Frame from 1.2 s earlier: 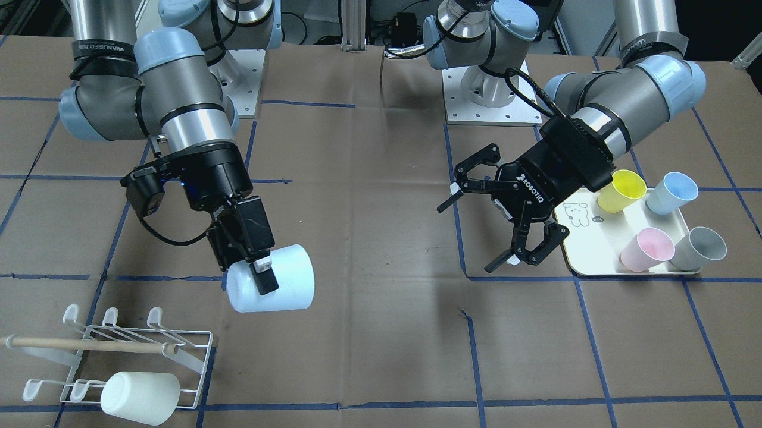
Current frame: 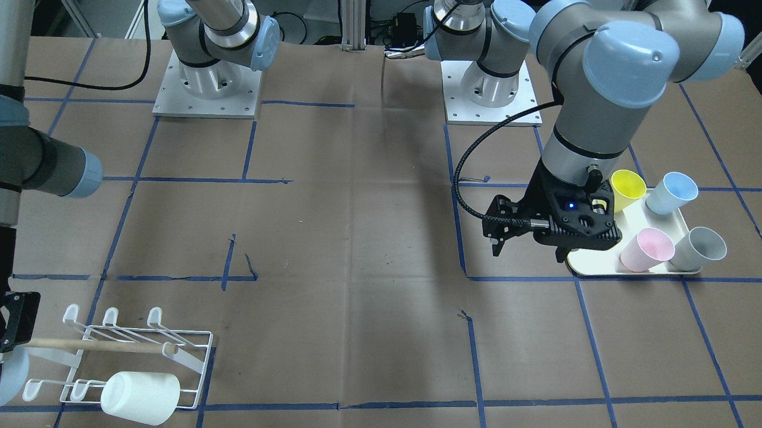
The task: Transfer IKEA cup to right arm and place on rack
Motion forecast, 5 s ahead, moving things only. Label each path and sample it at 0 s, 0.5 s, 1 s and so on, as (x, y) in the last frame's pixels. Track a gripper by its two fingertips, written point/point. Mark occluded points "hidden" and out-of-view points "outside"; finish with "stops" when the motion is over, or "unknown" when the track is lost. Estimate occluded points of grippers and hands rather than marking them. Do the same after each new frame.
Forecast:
pale blue IKEA cup: (2, 377) (1, 384) (16, 383) (28, 383) (36, 385) (44, 387) stops
robot's left gripper: (556, 259)/(499, 253) (560, 187)/(501, 182) (558, 179)/(501, 175) stops
robot's right gripper: outside outside (11, 395)/outside (32, 391)/outside (39, 386)/outside (46, 371)/outside (93, 328)/(4, 346) (180, 271)/(102, 288) (230, 186)/(165, 197) (227, 112)/(168, 116) (227, 98)/(169, 101)

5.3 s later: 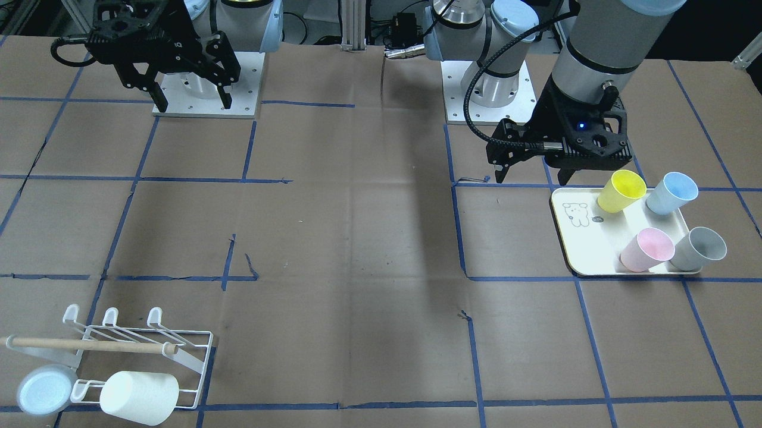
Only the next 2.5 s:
robot's right gripper: (227, 106)/(169, 109) (225, 126)/(166, 129) (218, 137)/(156, 139) stops

